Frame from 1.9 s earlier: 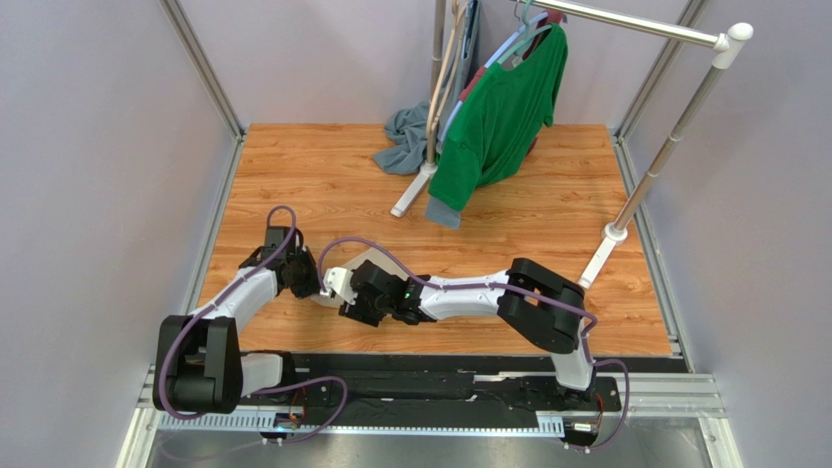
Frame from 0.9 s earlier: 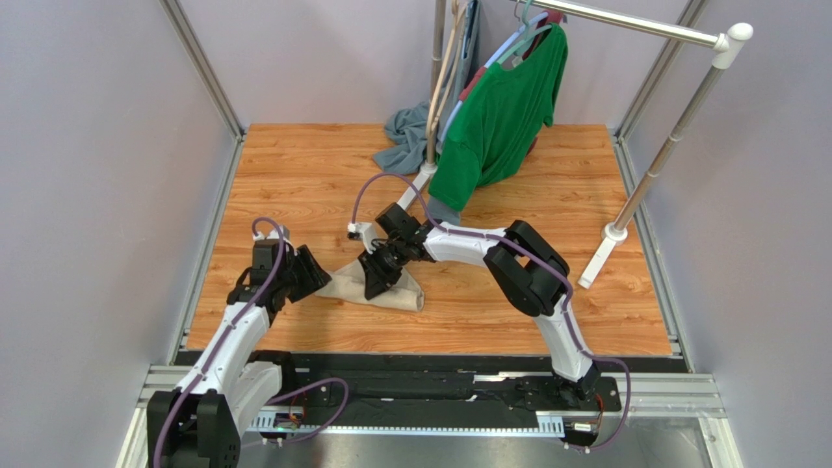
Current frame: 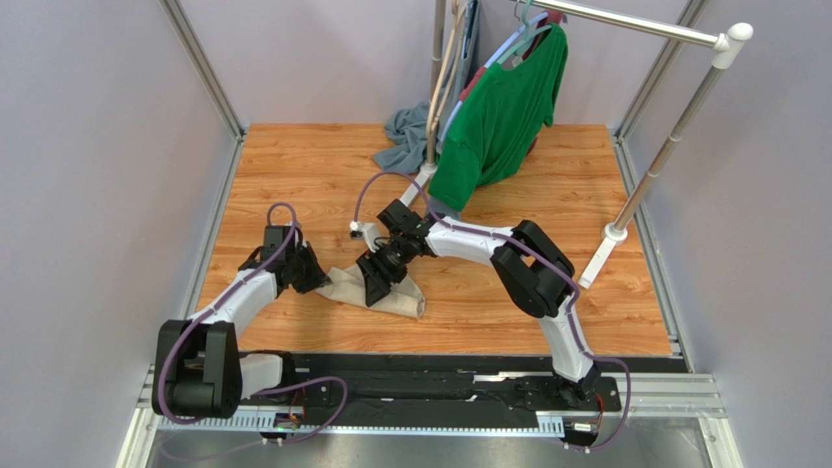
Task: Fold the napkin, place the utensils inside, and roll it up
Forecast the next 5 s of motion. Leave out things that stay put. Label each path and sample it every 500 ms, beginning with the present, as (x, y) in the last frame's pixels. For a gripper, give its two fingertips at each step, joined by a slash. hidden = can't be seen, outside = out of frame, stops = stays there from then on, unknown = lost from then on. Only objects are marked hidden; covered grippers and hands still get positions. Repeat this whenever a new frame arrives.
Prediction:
robot's left gripper: (329, 280)/(329, 280) (329, 279)/(329, 279) (329, 279)/(329, 279) (331, 279)/(332, 278) (315, 267)/(333, 258) (316, 279)/(332, 271) (328, 277)/(328, 277) (331, 276)/(331, 276) stops
robot's right gripper: (368, 303)/(378, 292) (370, 321)/(379, 296) (371, 309)/(380, 285) (377, 305)/(381, 295) (378, 298)/(380, 294) (377, 297)/(379, 295) (375, 299)/(380, 295) (372, 299)/(385, 283) (366, 307)/(377, 283) (374, 309)/(385, 286) (381, 300)/(385, 294)

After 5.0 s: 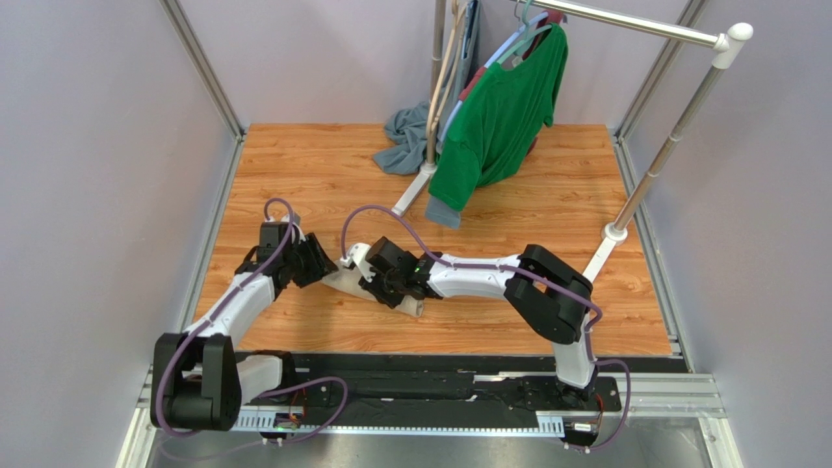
robot's right gripper: (382, 299)/(384, 294) (381, 296)/(384, 293) (378, 299)/(380, 296) (374, 302)/(381, 293) (373, 291)/(387, 274) (366, 305)/(378, 283) (373, 307)/(384, 285) (379, 301)/(389, 283) (382, 293)/(385, 288) stops

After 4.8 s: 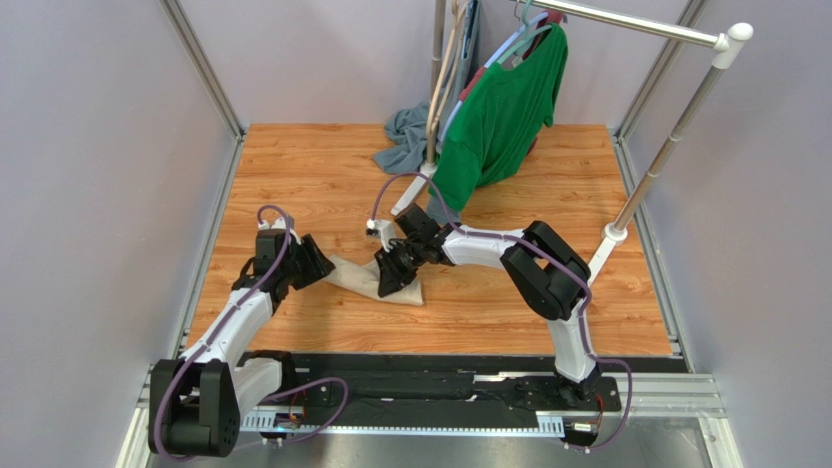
robot's left gripper: (318, 273)/(333, 265) (332, 269)/(332, 269) (333, 271)/(333, 271) (333, 271)/(333, 271) (334, 271)/(334, 271) (334, 268)/(334, 268) (321, 259)/(335, 252) (323, 269)/(337, 262) (332, 265)/(335, 264) stops
robot's right gripper: (380, 295)/(382, 292) (378, 298)/(384, 293) (373, 294)/(386, 277) (366, 302)/(377, 278) (368, 304)/(377, 280) (370, 291)/(373, 286) (373, 288)/(375, 284) (371, 288)/(374, 286) (371, 290)/(373, 288) (367, 290)/(380, 280) (359, 295)/(372, 274)

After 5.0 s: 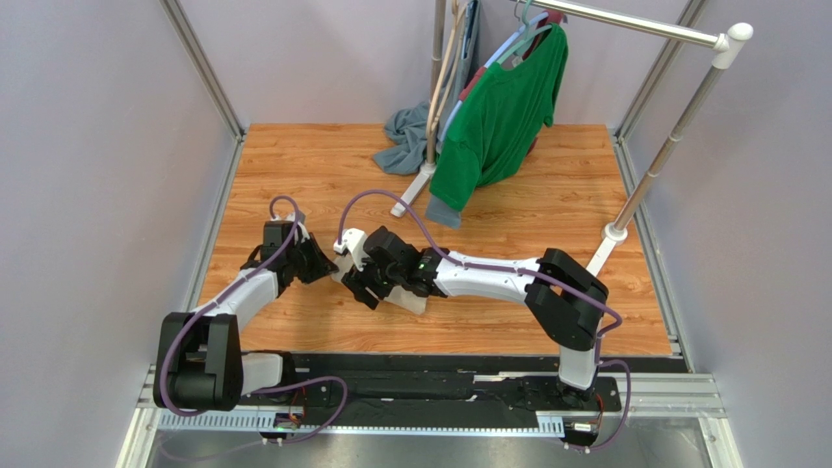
robot's left gripper: (336, 268)/(336, 268) (337, 269)/(337, 269) (338, 267)/(338, 267) (323, 254)/(335, 248) (327, 261)/(338, 255) (336, 261)/(343, 257) (343, 263)/(343, 263) (343, 259)/(343, 259) stops
robot's right gripper: (358, 296)/(371, 275) (365, 300)/(376, 279) (369, 293)/(377, 279) (372, 285)/(375, 282) (370, 288)/(372, 286) (371, 288)/(373, 287) (367, 287)/(376, 283) (359, 287)/(373, 270) (365, 299)/(375, 279) (369, 296)/(378, 277) (373, 284)/(378, 274)

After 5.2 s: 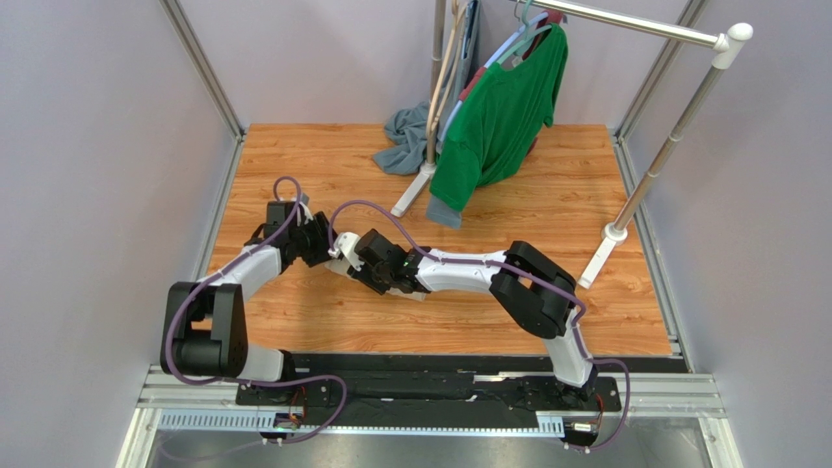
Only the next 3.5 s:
beige cloth napkin: (376, 276) (376, 269) (366, 254) (356, 239) (350, 233) stops
robot's left gripper: (335, 254)/(348, 246) (306, 241)/(324, 230) (301, 238)/(320, 227) (297, 241)/(317, 231) (296, 243)/(317, 233) (285, 239)/(308, 229) (257, 242)/(287, 234) (246, 252)/(285, 247)
robot's right gripper: (372, 282)/(376, 274) (368, 276)/(372, 271) (358, 260)/(363, 256) (345, 233)/(351, 230) (341, 235)/(357, 225) (318, 230)/(340, 211) (353, 263)/(377, 234) (486, 230)/(521, 223)

